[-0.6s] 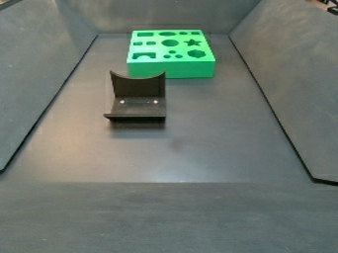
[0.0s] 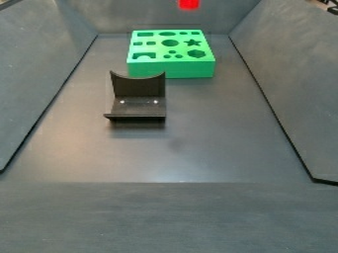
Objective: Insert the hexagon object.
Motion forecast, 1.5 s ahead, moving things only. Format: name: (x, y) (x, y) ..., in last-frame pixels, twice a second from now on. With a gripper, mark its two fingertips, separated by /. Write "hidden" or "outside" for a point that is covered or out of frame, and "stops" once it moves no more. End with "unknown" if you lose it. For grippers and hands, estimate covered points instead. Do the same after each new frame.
red hexagonal peg: (189, 0) (197, 12) (200, 28) (200, 34)
robot gripper: outside (186, 10)/(209, 8) (190, 28)/(212, 26) (190, 34)/(212, 32)

